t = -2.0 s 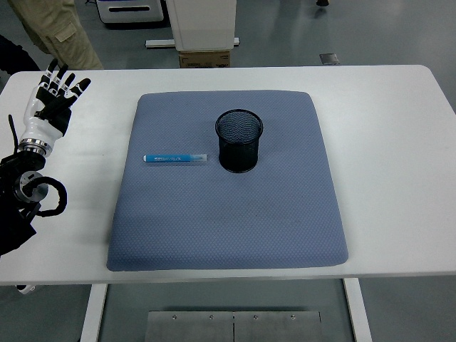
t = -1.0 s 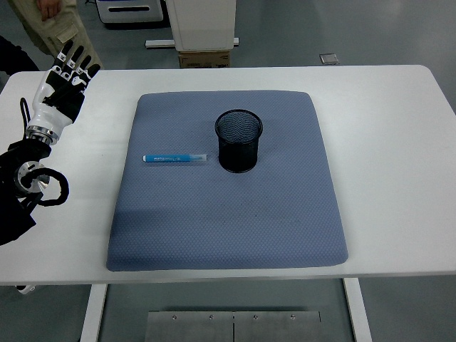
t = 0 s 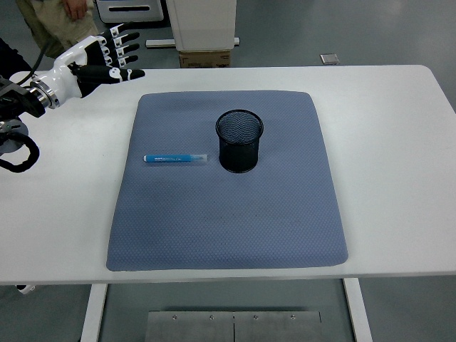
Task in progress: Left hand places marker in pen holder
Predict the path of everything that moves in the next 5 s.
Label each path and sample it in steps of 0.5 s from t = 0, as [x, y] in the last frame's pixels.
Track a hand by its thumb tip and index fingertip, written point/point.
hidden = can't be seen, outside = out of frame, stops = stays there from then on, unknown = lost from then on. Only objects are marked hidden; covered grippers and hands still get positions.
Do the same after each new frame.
black and white robot hand: [145, 73]/[138, 33] [157, 128]/[163, 75] [154, 141]/[175, 89] [155, 142]/[179, 89] [156, 154]/[188, 106] [159, 169]/[196, 125] [165, 180]/[202, 135] [168, 183]/[206, 139] [167, 179]/[196, 152] [169, 174]/[188, 162] [174, 172]/[188, 165]

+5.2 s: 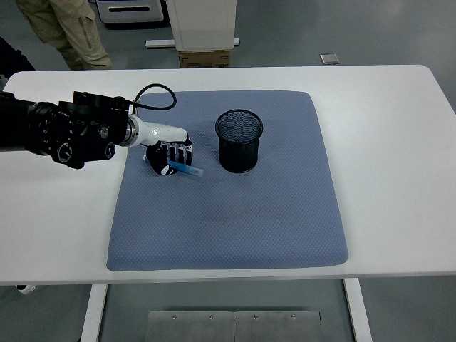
blue marker: [173, 165] [173, 165] [170, 158] [184, 128] [209, 109] [238, 109] [255, 110] [259, 107] [258, 102] [261, 96] [257, 94]
black and white robot hand: [175, 171]/[188, 166] [175, 171]/[187, 168] [172, 164]/[184, 161] [186, 135]/[197, 131] [211, 114]/[220, 111] [239, 114]/[248, 110] [258, 114]/[265, 107] [263, 109]/[268, 101] [260, 103]/[265, 95] [262, 98]/[266, 89] [258, 96]/[261, 87]

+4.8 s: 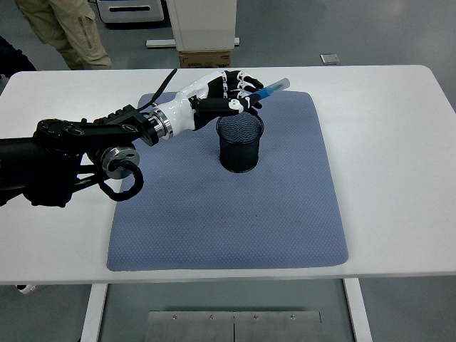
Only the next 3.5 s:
blue marker: [259, 95] [254, 92] [249, 102] [233, 146] [238, 147] stops
black and white robot hand: [260, 97]/[263, 88] [254, 95]/[257, 85] [255, 95]/[258, 81] [251, 94]/[254, 61] [224, 64]/[216, 17] [184, 72]/[174, 13] [143, 81]/[125, 24] [118, 71]/[88, 23]

